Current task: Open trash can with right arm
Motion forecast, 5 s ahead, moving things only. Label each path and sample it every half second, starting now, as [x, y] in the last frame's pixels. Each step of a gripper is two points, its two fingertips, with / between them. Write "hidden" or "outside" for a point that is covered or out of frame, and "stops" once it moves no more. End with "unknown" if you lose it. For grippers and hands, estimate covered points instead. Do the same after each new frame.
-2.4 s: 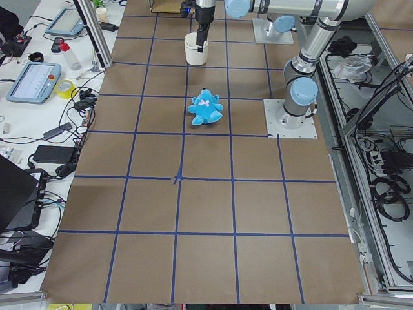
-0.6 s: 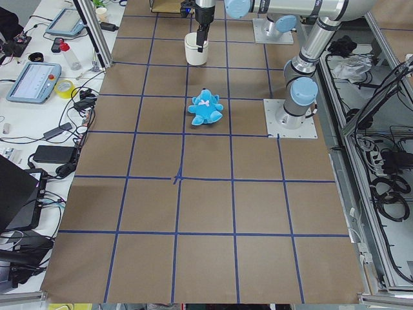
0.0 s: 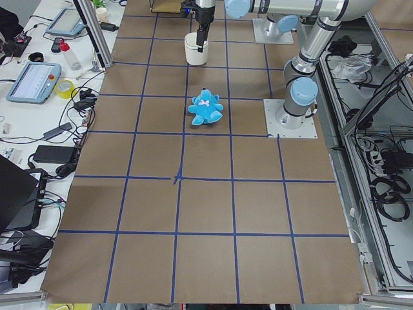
robot's right gripper: [194, 12]/[194, 12] [194, 19]/[194, 19] [194, 24]/[194, 24] [195, 28]/[195, 28] [196, 30]/[196, 30] [196, 32]/[196, 32] [197, 33]/[197, 33] [197, 34]/[197, 34] [197, 34]/[197, 34] [196, 25]/[196, 25] [197, 9]/[197, 9]

